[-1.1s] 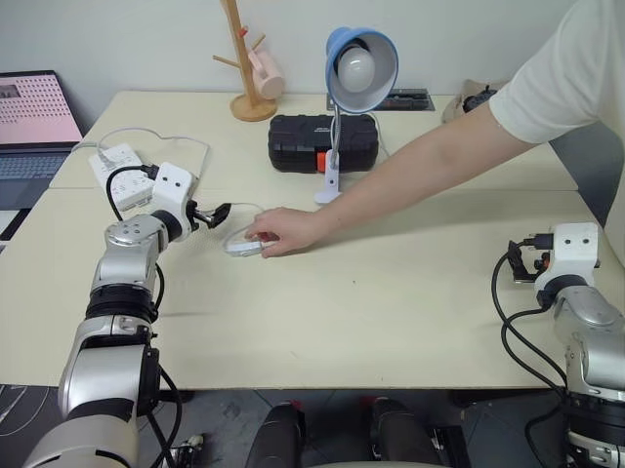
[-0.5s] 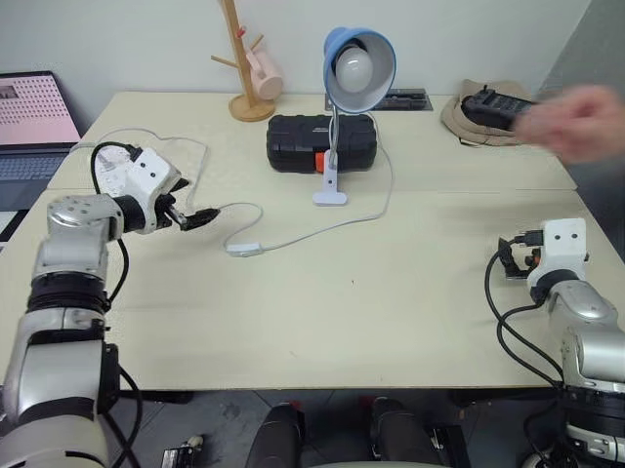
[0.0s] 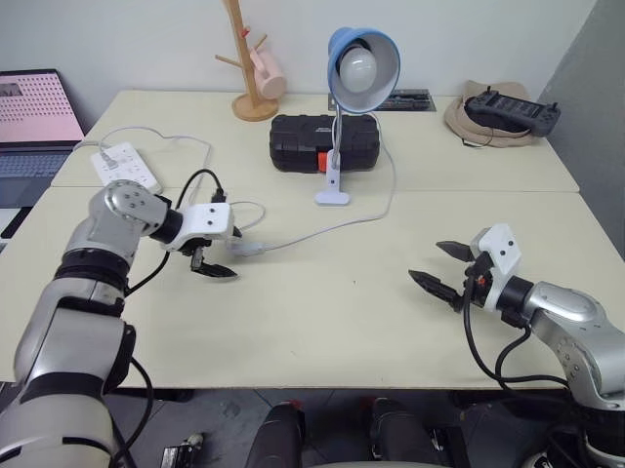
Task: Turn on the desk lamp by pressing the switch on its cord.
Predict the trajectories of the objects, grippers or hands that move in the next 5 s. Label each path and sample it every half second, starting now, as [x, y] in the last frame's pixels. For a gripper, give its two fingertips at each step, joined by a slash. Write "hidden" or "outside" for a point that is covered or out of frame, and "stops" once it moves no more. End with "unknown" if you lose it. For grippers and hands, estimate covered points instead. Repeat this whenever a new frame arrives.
white inline cord switch: [244, 250] [244, 250] [290, 237] [348, 221] [372, 214] [374, 217] [374, 220] [369, 222] [339, 241] [309, 261] [311, 260]
left gripper: [237, 275]/[242, 235] [240, 267]/[242, 239] [286, 253]/[286, 240] [345, 241]/[343, 234] [370, 236]/[368, 231] [371, 241]/[368, 237] [371, 246]/[368, 241] [367, 247]/[364, 242] [336, 257]/[333, 249] [304, 268]/[305, 250] [305, 267]/[311, 242]
right gripper: [408, 271]/[436, 244] [395, 298]/[423, 267] [384, 284]/[407, 259] [369, 268]/[387, 251] [363, 250]/[375, 243] [363, 238]/[370, 233] [363, 229]/[367, 226] [365, 230]/[368, 228] [373, 261]/[385, 245] [378, 303]/[401, 266] [380, 305]/[404, 267]

